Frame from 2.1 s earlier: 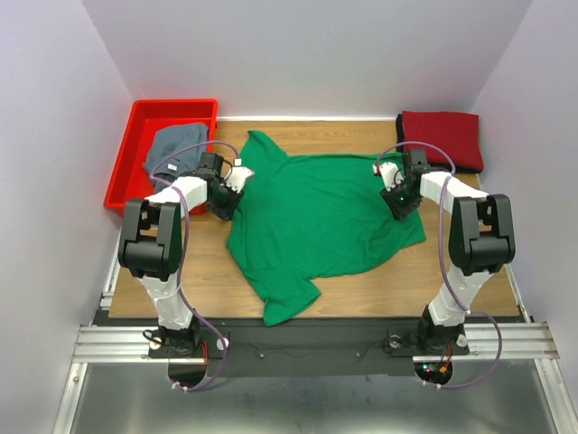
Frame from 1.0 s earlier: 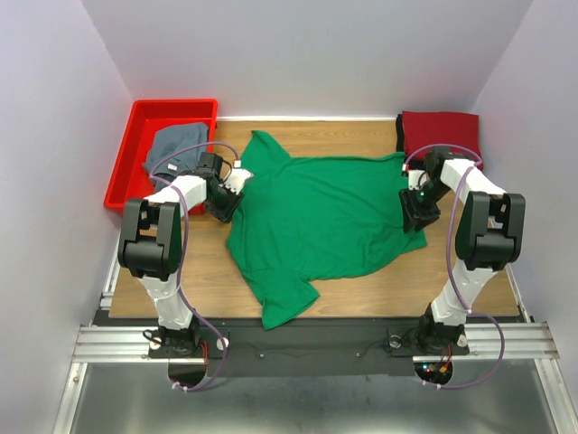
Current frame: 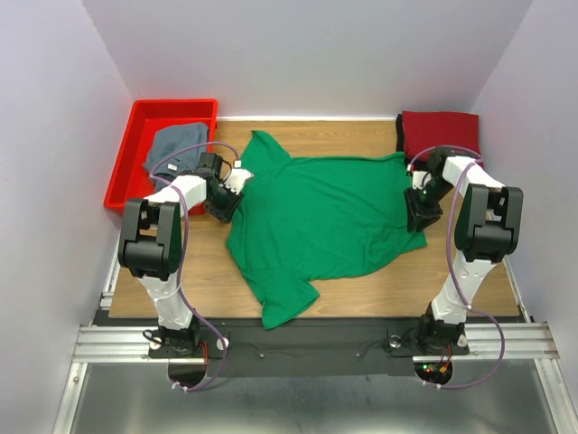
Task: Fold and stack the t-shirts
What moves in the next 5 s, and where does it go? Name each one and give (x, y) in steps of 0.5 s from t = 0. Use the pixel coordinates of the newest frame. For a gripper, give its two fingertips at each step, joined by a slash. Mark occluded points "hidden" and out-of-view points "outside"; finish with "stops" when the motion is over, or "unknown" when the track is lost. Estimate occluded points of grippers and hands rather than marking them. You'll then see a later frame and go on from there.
green t-shirt: (314, 222) (316, 223) (317, 224) (318, 224) (318, 224) (318, 226) (318, 228) (317, 230) (316, 235) (314, 242) (312, 249)
robot's left gripper: (224, 216)/(230, 221) (224, 215)/(230, 220) (224, 216)/(230, 221) (243, 216)/(246, 225) (257, 271)/(256, 279) (234, 277)/(233, 284) (237, 236)/(239, 243) (228, 261)/(229, 265) (237, 239)/(239, 246) (235, 219)/(239, 224) (226, 242)/(228, 247)
robot's right gripper: (409, 231)/(417, 231) (413, 233)/(413, 233) (431, 273)/(432, 273) (428, 237)/(439, 235) (412, 249)/(421, 247) (417, 259)/(426, 257) (411, 243)/(420, 240) (410, 248)/(418, 245) (406, 231)/(415, 227) (401, 228)/(410, 225) (403, 244)/(411, 240)

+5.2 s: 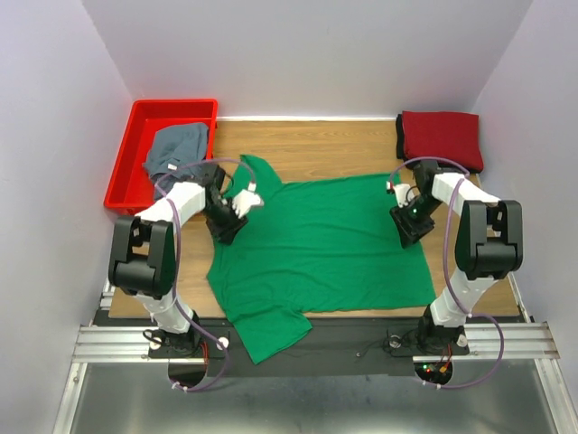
robot's left gripper: (227, 235)/(231, 243) (241, 154)/(249, 162) (242, 154)/(250, 161) (236, 149)/(247, 154) (237, 153)/(246, 157) (247, 156)/(248, 157) (242, 148)/(242, 148) (239, 140)/(239, 140) (232, 156)/(232, 156) (239, 195)/(239, 195) (230, 233)/(236, 247)
robot's right gripper: (403, 247)/(412, 243) (396, 172)/(405, 169) (393, 171)/(401, 168) (393, 174)/(393, 174) (392, 173)/(392, 173) (392, 173)/(392, 173) (393, 166)/(393, 166) (394, 163)/(394, 163) (398, 168)/(398, 168) (406, 184)/(406, 184) (405, 212)/(410, 209)

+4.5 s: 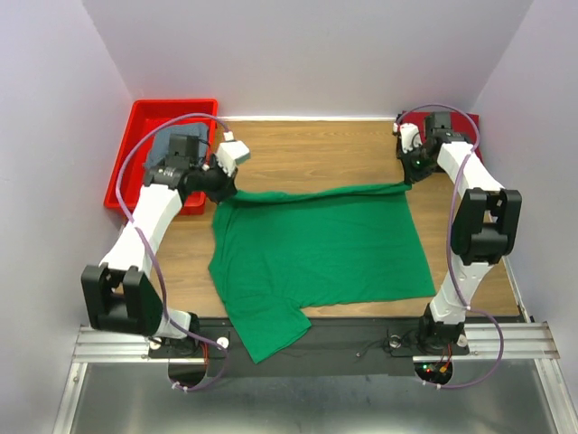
green t-shirt: (312, 256) (312, 260) (312, 262) (312, 251) (312, 244) stops
robot's left gripper: (237, 192)/(237, 192) (232, 234)/(236, 244) (237, 217)/(242, 226) (239, 198)/(243, 202) (247, 177)/(255, 186) (271, 190)/(278, 202) (278, 189)/(283, 201) (280, 205)/(281, 207) (278, 203)/(278, 203) (277, 217)/(278, 219) (259, 202)/(262, 210)
robot's right gripper: (406, 183)/(406, 183) (405, 211)/(408, 209) (401, 196)/(407, 192) (398, 194)/(402, 192) (398, 188)/(404, 184) (396, 206)/(401, 201) (397, 211)/(402, 206) (401, 207)/(401, 207) (402, 207)/(402, 207) (404, 207)/(404, 207) (397, 202)/(405, 193)

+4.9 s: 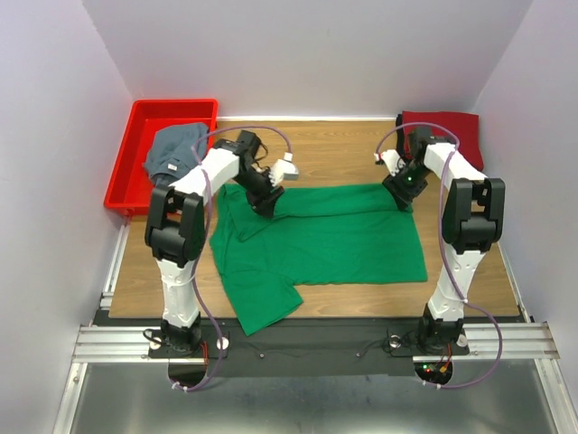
green t-shirt: (312, 244) (312, 243) (312, 241) (312, 241) (312, 241) (312, 241) (312, 241) (310, 240) (308, 238) (306, 231) (307, 222)
robot's left gripper: (269, 208)/(272, 217) (240, 193)/(244, 197) (242, 187)/(246, 190) (232, 209)/(239, 215) (228, 221)/(235, 226) (228, 219)/(235, 224) (229, 223)/(234, 227) (234, 213)/(239, 217) (236, 192)/(241, 195) (230, 180)/(234, 182) (235, 169)/(243, 174)
robot's right gripper: (400, 209)/(408, 200) (383, 193)/(387, 190) (377, 190)/(383, 186) (304, 181)/(310, 175) (264, 205)/(269, 198) (275, 216)/(275, 215) (287, 230)/(288, 229) (292, 225)/(298, 217) (374, 186)/(381, 184) (388, 186)/(395, 183) (383, 190)/(400, 181)

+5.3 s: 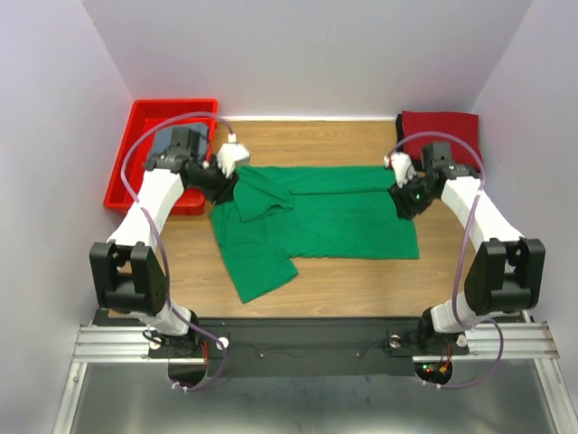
green t-shirt: (307, 222) (307, 222) (307, 222) (307, 222) (307, 222) (306, 224) (307, 218) (309, 210) stops
robot's left gripper: (227, 193)/(233, 201) (225, 226)/(230, 235) (224, 229)/(229, 237) (222, 245)/(226, 256) (228, 251)/(231, 260) (224, 263)/(224, 263) (220, 236)/(220, 236) (225, 207)/(225, 207) (223, 203)/(226, 209) (216, 217)/(220, 224) (218, 234)/(218, 234)
robot's right gripper: (399, 218)/(407, 211) (409, 262)/(415, 254) (411, 260)/(415, 255) (414, 259)/(414, 259) (415, 257)/(415, 257) (420, 258)/(420, 258) (422, 238)/(422, 238) (416, 214)/(416, 214) (408, 215)/(414, 206) (408, 224)/(416, 217) (414, 230)/(414, 230)

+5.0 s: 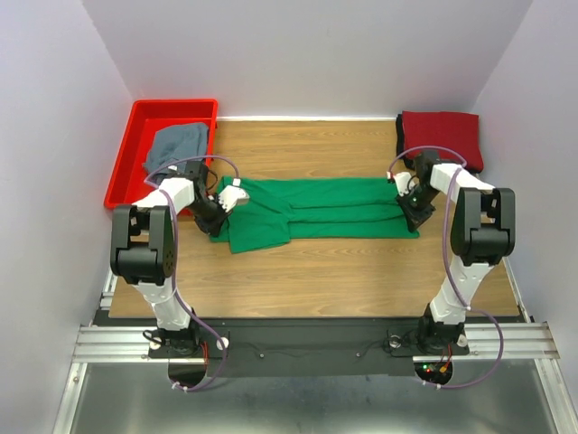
robot's left gripper: (218, 236)/(218, 236) (218, 234)/(222, 242) (232, 262)/(233, 270) (237, 262)/(239, 272) (244, 259)/(245, 269) (246, 263)/(246, 263) (249, 243)/(249, 243) (248, 211)/(248, 211) (250, 190)/(250, 190) (249, 189)/(249, 189) (245, 213)/(245, 213)
robot's right gripper: (414, 231)/(414, 231) (419, 239)/(427, 234) (370, 224)/(376, 220) (301, 258)/(308, 254) (286, 254)/(292, 251) (286, 254)/(289, 253) (280, 243)/(281, 243) (281, 217)/(282, 216) (285, 207)/(286, 207) (285, 203)/(288, 204) (289, 215)/(293, 216)

